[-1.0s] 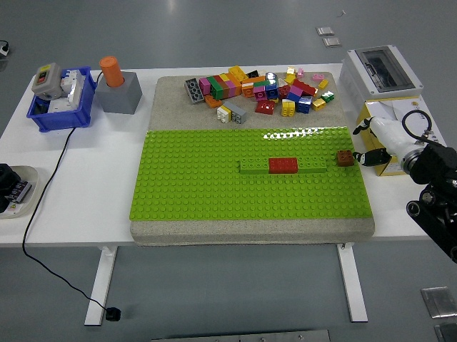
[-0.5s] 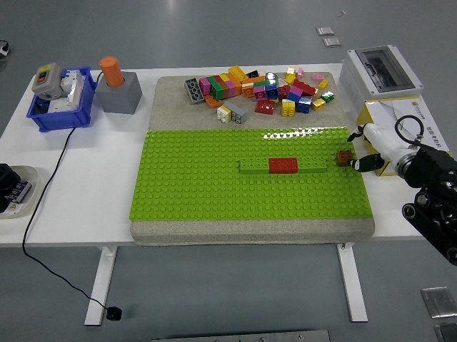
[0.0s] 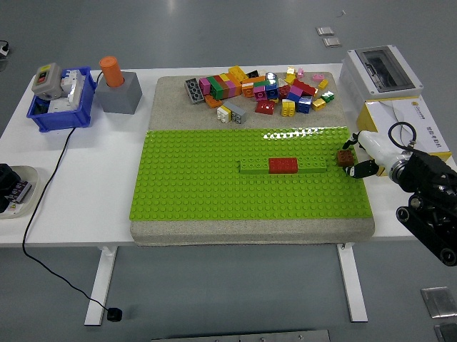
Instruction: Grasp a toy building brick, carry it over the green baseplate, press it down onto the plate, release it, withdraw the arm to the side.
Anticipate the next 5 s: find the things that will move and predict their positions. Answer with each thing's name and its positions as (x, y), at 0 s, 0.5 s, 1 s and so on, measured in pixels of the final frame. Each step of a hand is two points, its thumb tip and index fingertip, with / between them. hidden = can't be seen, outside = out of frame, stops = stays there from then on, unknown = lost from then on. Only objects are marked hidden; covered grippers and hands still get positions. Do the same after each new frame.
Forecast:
brown toy brick: (345, 158) (345, 159) (343, 153) (303, 146) (264, 151) (249, 159) (250, 161) stops
white and yellow toy brick: (224, 114) (224, 114) (224, 114) (224, 114) (237, 83) hidden (315, 36) hidden hidden (346, 174) (346, 174)
light grey toy brick: (235, 113) (235, 113) (235, 113) (235, 113) (242, 77) hidden (243, 12) (248, 40) (251, 104) (252, 117) (252, 117)
white and black robot hand: (343, 169)/(343, 148) (342, 168)/(343, 150) (337, 161)/(340, 144) (298, 154)/(300, 136) (259, 159)/(261, 142) (244, 165)/(247, 149) (245, 170)/(248, 152) (245, 173)/(247, 154) (244, 173)/(246, 153) (243, 173)/(243, 154) (240, 170)/(239, 147)
human hand on the left: outside outside (31, 40)/(34, 45) (175, 58)/(173, 74) (235, 61)/(232, 77) (260, 2)/(253, 10) (250, 5)/(237, 22) (252, 20)/(237, 41) (235, 30)/(229, 44) outside outside
human hand on the right: outside outside outside outside (291, 2)/(288, 11) outside (322, 49)/(323, 71) (342, 130)/(352, 143) (277, 50)/(283, 55) (205, 46)/(210, 49) (124, 56)/(131, 62)

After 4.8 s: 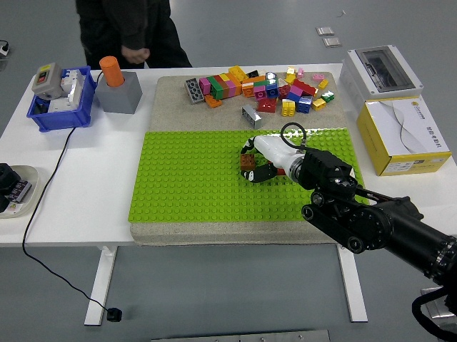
white and black robot hand: (241, 172)/(241, 152) (238, 167)/(236, 140) (239, 168)/(246, 136) (236, 175)/(246, 152) (237, 179)/(247, 159) (238, 177)/(247, 161) (244, 150)/(253, 136) (316, 130)/(324, 113) (365, 149)/(365, 128) (372, 158)/(368, 136) (372, 159)/(368, 138)

